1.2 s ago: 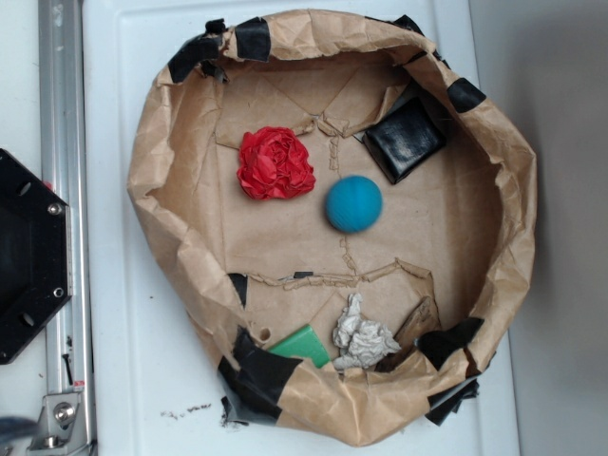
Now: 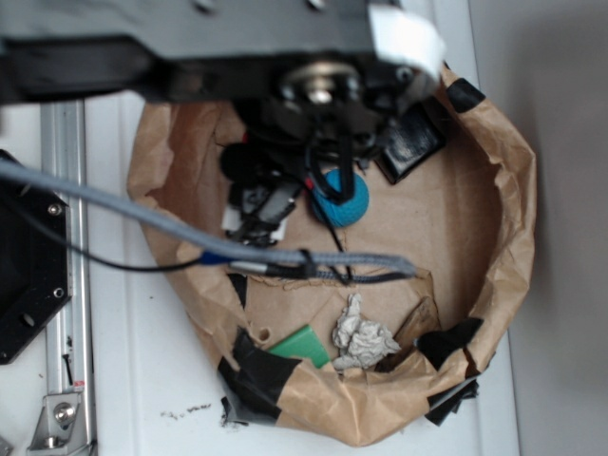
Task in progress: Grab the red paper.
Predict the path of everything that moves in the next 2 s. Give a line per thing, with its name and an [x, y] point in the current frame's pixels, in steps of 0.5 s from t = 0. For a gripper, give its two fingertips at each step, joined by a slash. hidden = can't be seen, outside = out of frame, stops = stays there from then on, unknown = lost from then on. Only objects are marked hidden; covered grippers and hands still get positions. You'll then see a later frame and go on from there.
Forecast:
black robot gripper: [257, 220]/[328, 100] [266, 219]/[337, 100] [259, 222]/[325, 111] [256, 225]/[316, 122] [273, 218]/[326, 124]

